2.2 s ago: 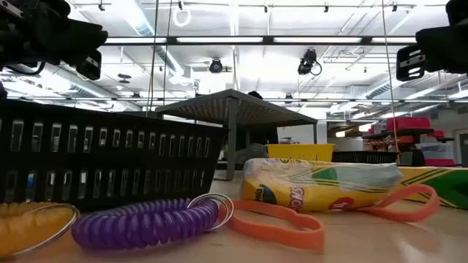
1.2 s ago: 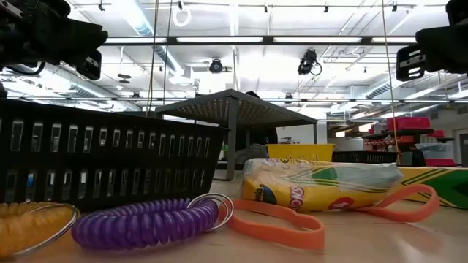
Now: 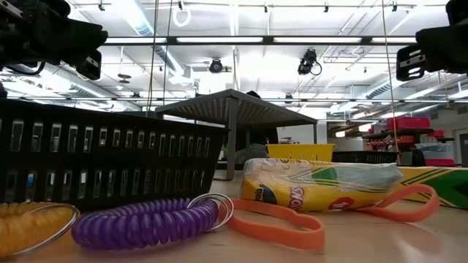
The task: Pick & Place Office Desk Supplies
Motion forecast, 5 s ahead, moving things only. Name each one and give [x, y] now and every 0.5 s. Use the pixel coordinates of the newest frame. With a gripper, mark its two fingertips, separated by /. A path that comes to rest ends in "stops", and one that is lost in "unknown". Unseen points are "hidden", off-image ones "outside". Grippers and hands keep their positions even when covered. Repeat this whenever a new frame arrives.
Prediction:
robot's left gripper: [108, 36]/[102, 31] [108, 36]/[102, 31] [108, 36]/[102, 31] [111, 39]/[106, 34] [114, 48]/[109, 43] [118, 56]/[114, 52] [124, 74]/[116, 64] [131, 76]/[122, 67] [131, 78]/[122, 70] stops
robot's right gripper: [421, 35]/[419, 36] [421, 35]/[419, 36] [429, 27]/[427, 27] [418, 21]/[416, 22] [401, 17]/[399, 18] [374, 53]/[374, 53] [378, 70]/[366, 84] [363, 112]/[354, 115] [394, 145]/[377, 141] [397, 167]/[378, 160] [394, 176]/[374, 168]

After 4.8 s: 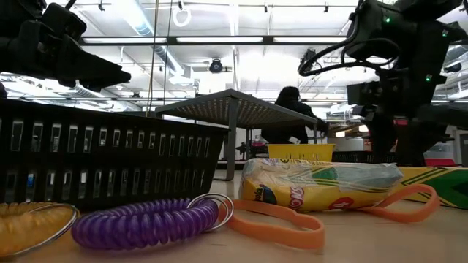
robot's right gripper: [395, 174]/[376, 166] [397, 189]/[380, 181] [393, 188]/[393, 188] [396, 179]/[395, 179] [391, 182]/[374, 173] [378, 184]/[365, 179] [369, 183]/[368, 182] [373, 179]/[373, 179] [370, 150]/[370, 150] [365, 122]/[365, 122] [367, 119]/[367, 119]

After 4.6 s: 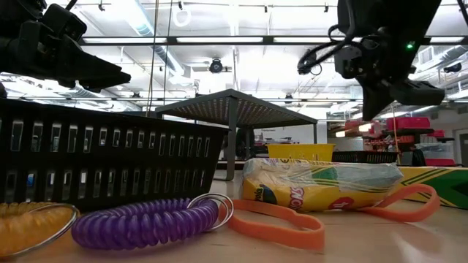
thin brown rubber band: hidden hidden hidden hidden hidden hidden hidden hidden hidden [388, 142] [378, 134]
robot's right gripper: [367, 119]/[367, 119] [367, 124]/[367, 124] [364, 142]/[364, 141] [364, 146]/[359, 136] [352, 120]/[344, 115] [387, 130]/[365, 129] [388, 168]/[364, 164] [387, 191]/[361, 186] [377, 192]/[376, 191] [404, 180]/[404, 180] [384, 122]/[384, 122]

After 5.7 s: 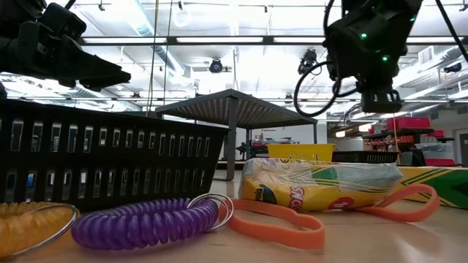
thin brown rubber band: [355, 115] [343, 130] [343, 140] hidden hidden hidden hidden hidden hidden hidden hidden
robot's right gripper: [365, 102]/[365, 102] [357, 114]/[357, 114] [361, 126]/[361, 126] [364, 135]/[364, 131] [360, 138]/[358, 129] [384, 131]/[378, 122] [401, 141]/[389, 134] [335, 129]/[318, 131] [308, 172]/[296, 167] [315, 191]/[306, 187] [334, 190]/[333, 190]

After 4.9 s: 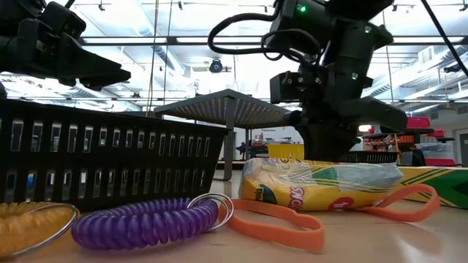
orange rubber band: hidden hidden [371, 145] [360, 127] [354, 127] [353, 135] hidden hidden hidden hidden hidden
robot's right gripper: [323, 192]/[323, 192] [383, 170]/[383, 170] [376, 137]/[376, 137] [376, 115]/[376, 115] [366, 115]/[366, 115] [364, 125]/[364, 125] [373, 134]/[373, 132] [372, 139]/[370, 129] [380, 132]/[377, 124] outside outside

